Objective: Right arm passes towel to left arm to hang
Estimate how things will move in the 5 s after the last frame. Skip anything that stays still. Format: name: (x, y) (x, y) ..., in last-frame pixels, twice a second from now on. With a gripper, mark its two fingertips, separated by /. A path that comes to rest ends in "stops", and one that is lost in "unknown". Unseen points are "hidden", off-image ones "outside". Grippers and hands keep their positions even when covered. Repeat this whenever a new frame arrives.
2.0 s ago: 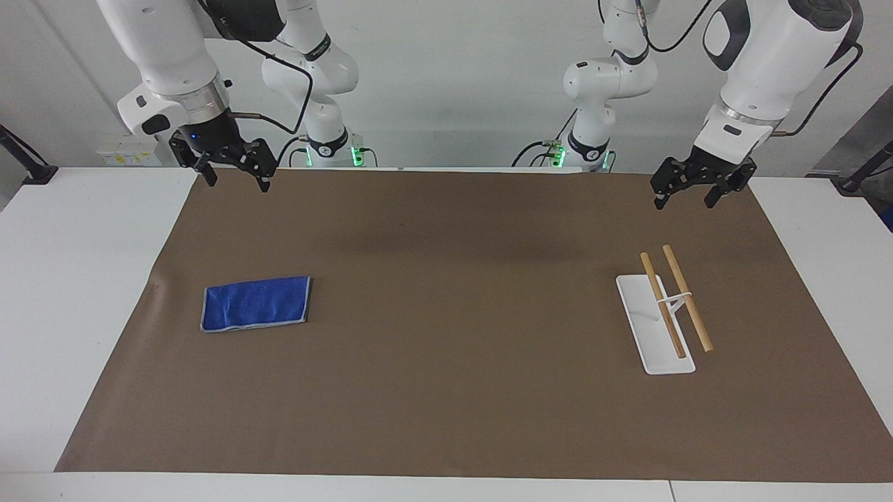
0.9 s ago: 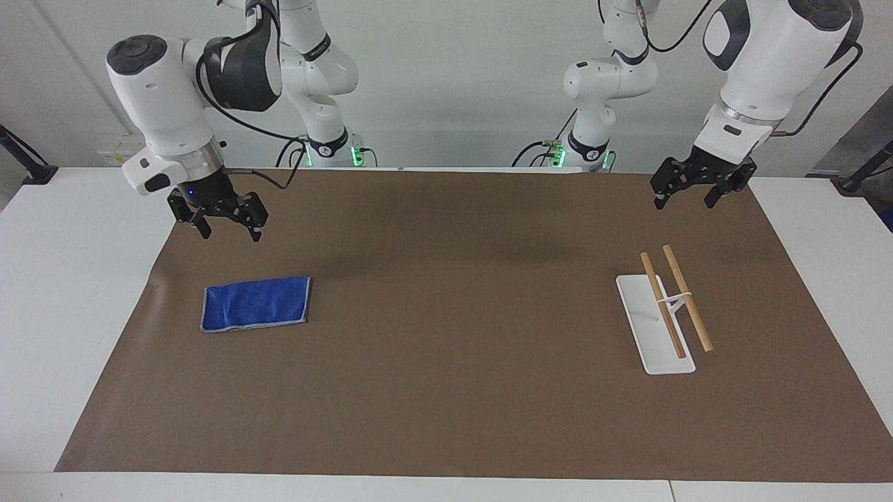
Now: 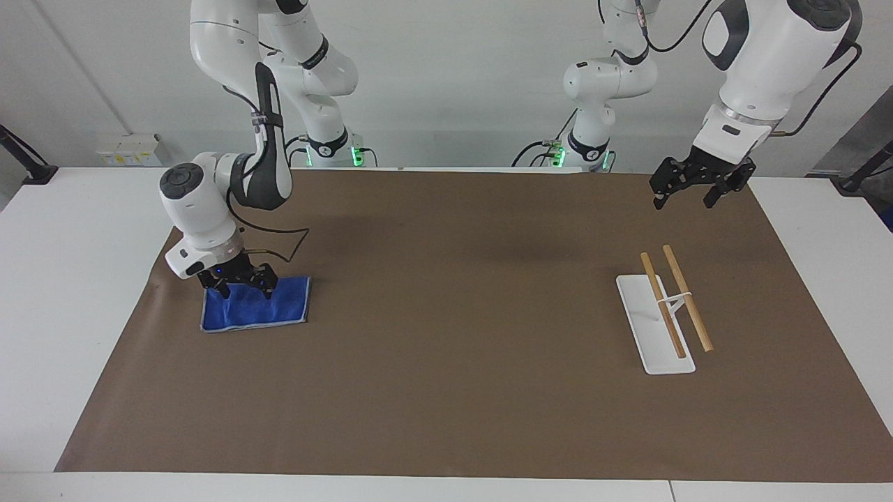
blue towel: (255, 303) (255, 303) (264, 303) (308, 300) (383, 278) (425, 248) (464, 230) (484, 218) stops
robot's left gripper: (659, 206)/(706, 204) (659, 206)/(706, 204) (659, 206)/(706, 204) (659, 206)/(705, 204) (649, 202)/(695, 201) (615, 198)/(651, 196) (584, 209)/(608, 202) (525, 231)/(535, 216) (526, 239)/(527, 218) (508, 230)/(506, 207) (504, 227)/(502, 211)
robot's right gripper: (230, 297)/(268, 297) (240, 299)/(277, 299) (255, 302)/(264, 302) (303, 293)/(305, 293) (375, 270)/(377, 270) (418, 238)/(420, 237) (458, 221)/(460, 221) (479, 209)/(481, 209) stops

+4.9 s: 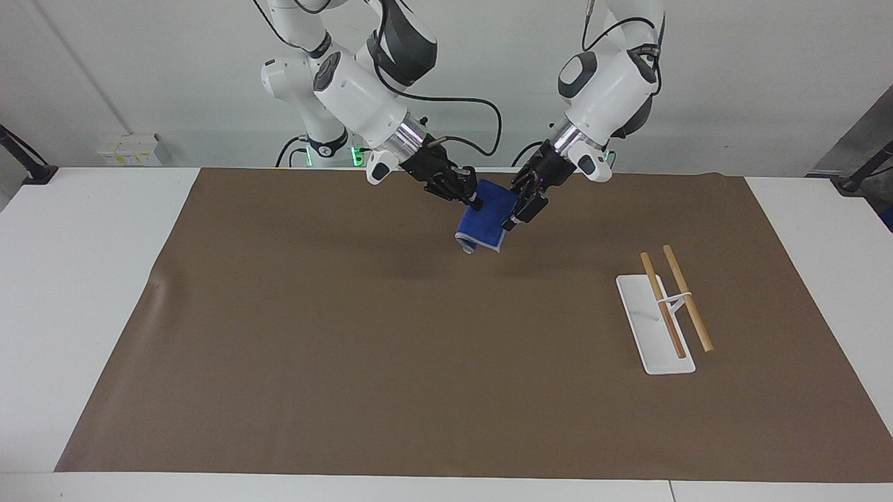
blue towel: (486, 215) (484, 215) (481, 219) (500, 230) (564, 261) (621, 280) (664, 287) (680, 287) (679, 289) (671, 290) (663, 288)
robot's left gripper: (506, 228)/(504, 207) (499, 221)/(499, 217) (497, 219)/(498, 218) (508, 224)/(508, 224) (577, 253)/(577, 253) (643, 277)/(643, 277) (702, 286)/(701, 285) (729, 287)/(729, 287) (729, 287)/(728, 287) (706, 285)/(705, 284) (694, 279)/(693, 278)
robot's right gripper: (478, 208)/(479, 207) (477, 207)/(479, 207) (472, 208)/(481, 207) (410, 223)/(440, 221) (333, 209)/(374, 213) (265, 195)/(312, 200) (257, 192)/(304, 198) (253, 187)/(301, 193) stops

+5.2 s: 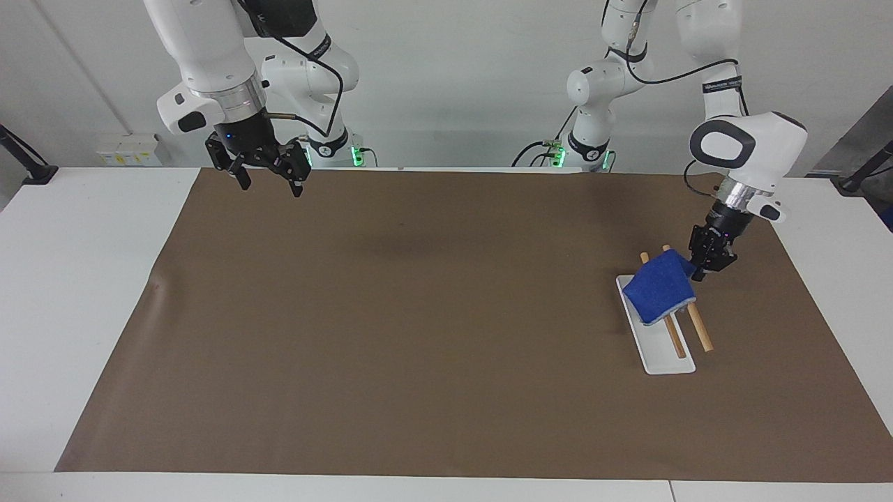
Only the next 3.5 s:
robot's left gripper: (697, 281)/(691, 274) (713, 285)/(697, 269) (736, 284)/(724, 267) (745, 252)/(748, 233) (678, 221)/(705, 207) (684, 197)/(722, 192) (672, 209)/(719, 205) (664, 214)/(711, 212)

